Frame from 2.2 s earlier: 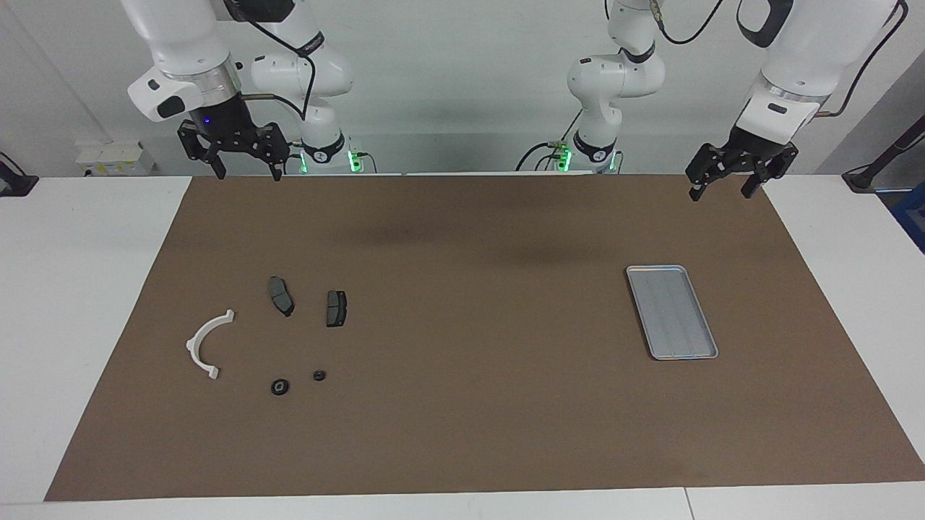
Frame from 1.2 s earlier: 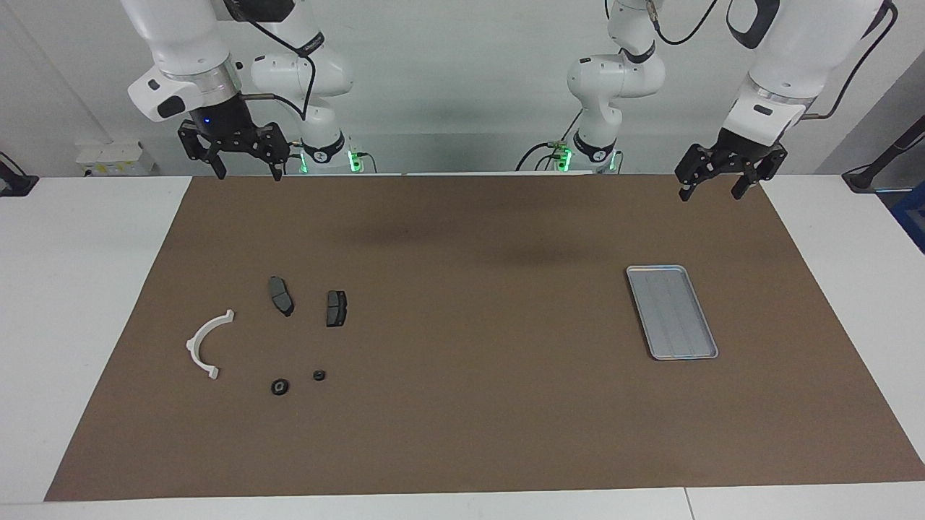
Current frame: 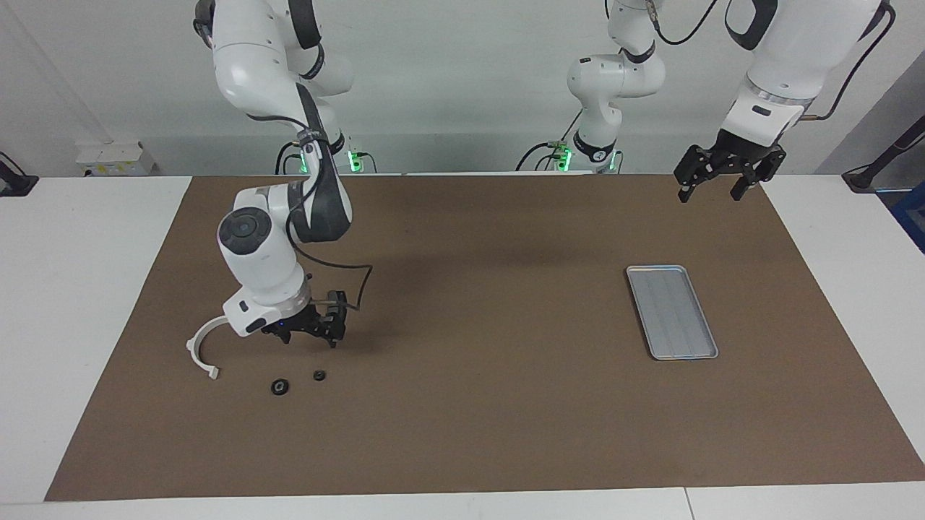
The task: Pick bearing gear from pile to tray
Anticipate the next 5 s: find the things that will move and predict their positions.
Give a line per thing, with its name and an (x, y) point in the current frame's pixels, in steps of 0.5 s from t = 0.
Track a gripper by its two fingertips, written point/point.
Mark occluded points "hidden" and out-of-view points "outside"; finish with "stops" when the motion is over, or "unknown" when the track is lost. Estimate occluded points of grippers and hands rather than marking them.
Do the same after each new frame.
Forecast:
small black bearing gear: (319, 376) (319, 376) (319, 376) (319, 376) (319, 376) (319, 361) (359, 316) (459, 274) (502, 286) (504, 307) (502, 311)
robot's right gripper: (288, 340)/(331, 343) (293, 370)/(334, 379) (295, 370)/(332, 380) (306, 371)/(333, 380) (312, 376)/(324, 379) (310, 370)/(320, 373) (330, 309)/(341, 312) (455, 264)/(464, 269) (504, 291)/(512, 296) (500, 307)/(508, 313) (490, 306)/(506, 317)

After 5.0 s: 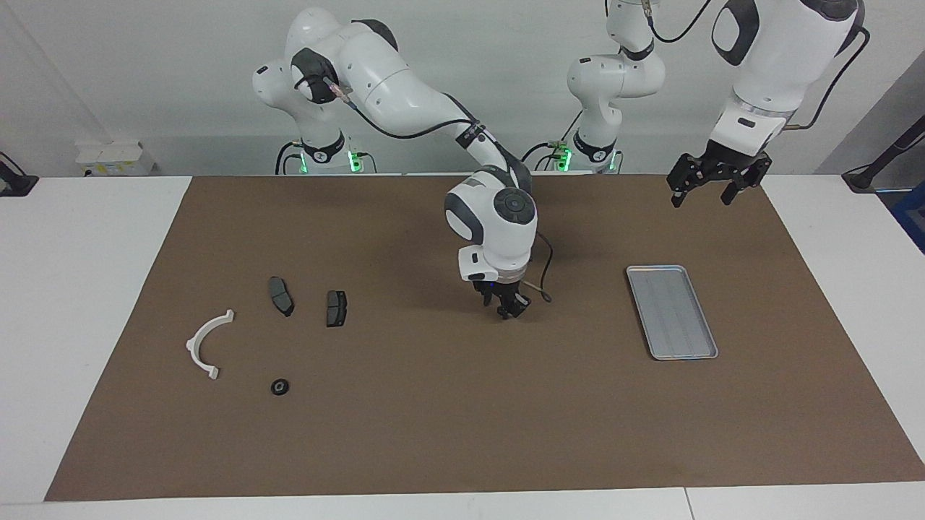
small black bearing gear: (502, 311) (502, 311) (502, 311) (502, 311) (502, 311) (502, 311) (502, 311) (502, 311) (521, 309) (577, 304) (634, 299)
large black bearing gear: (280, 387) (280, 387) (280, 387) (280, 387) (280, 387) (280, 387) (280, 387) (278, 379) (277, 344) (288, 293) (299, 241)
robot's left gripper: (679, 203)/(725, 200) (679, 204)/(725, 201) (576, 230)/(621, 228) (509, 287)/(549, 282) (496, 307)/(535, 302) (491, 313)/(529, 309) (481, 305)/(518, 302) (481, 306)/(518, 303) (483, 308)/(516, 305) (496, 310)/(506, 310) (564, 317)/(574, 316)
robot's right gripper: (487, 305)/(505, 317) (406, 307)/(442, 331) (268, 335)/(305, 360) (258, 365)/(291, 388) (261, 377)/(294, 399) (264, 379)/(295, 399) (273, 387)/(287, 396) (273, 383)/(285, 391) (253, 332)/(268, 339) (238, 238)/(255, 244) (252, 212)/(271, 217)

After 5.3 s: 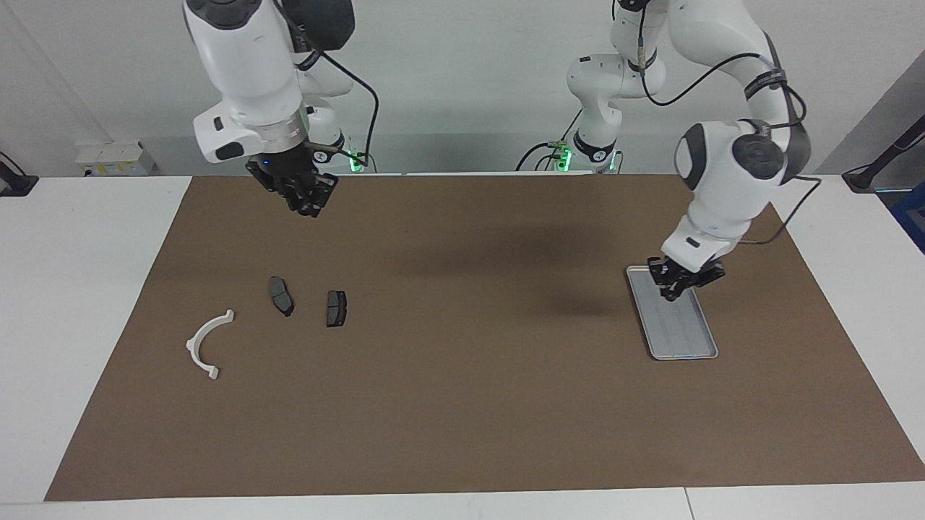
large black bearing gear: (306, 209) (413, 196) (467, 225) (487, 266) (486, 283) stops
robot's left gripper: (667, 292)/(678, 293) (683, 290)/(693, 291) (668, 285)/(677, 286) (659, 286)/(668, 287) (656, 280)/(695, 286) (643, 282)/(685, 286) (591, 285)/(632, 285) (500, 278)/(538, 277) (475, 276)/(512, 276) (473, 282)/(509, 282) (473, 284)/(502, 284)
robot's right gripper: (300, 206)/(317, 212) (409, 192)/(425, 199) (473, 218)/(487, 224) (478, 267)/(490, 274) (481, 284)/(492, 291) (467, 288)/(491, 304) (380, 314)/(416, 334) (313, 330)/(355, 343) (284, 337)/(327, 346) (249, 328)/(298, 330) (219, 266)/(272, 265)

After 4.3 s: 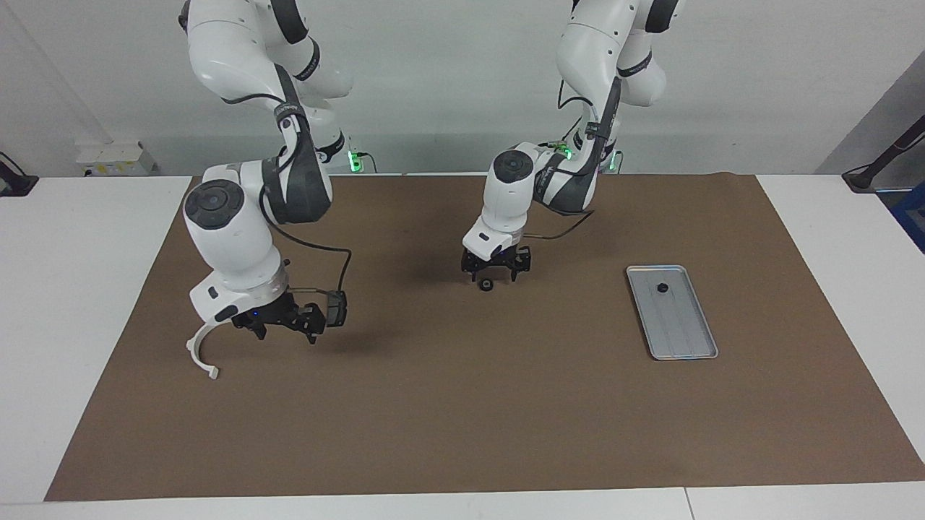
large black bearing gear: (486, 285) (486, 285) (488, 285) (550, 290) (689, 276) (693, 302) (678, 320) stops
robot's left gripper: (474, 280)/(510, 280) (471, 283)/(507, 283) (480, 286)/(494, 286) (522, 296)/(536, 295) (701, 265)/(718, 267) (682, 306)/(698, 308) (674, 320)/(689, 322) (670, 324)/(684, 325) (664, 313)/(701, 318) (719, 279)/(766, 277) (713, 195)/(755, 187)
robot's right gripper: (266, 336)/(312, 340) (230, 300)/(281, 299) (216, 220)/(270, 219) (224, 199)/(278, 198) (236, 196)/(288, 195) stops

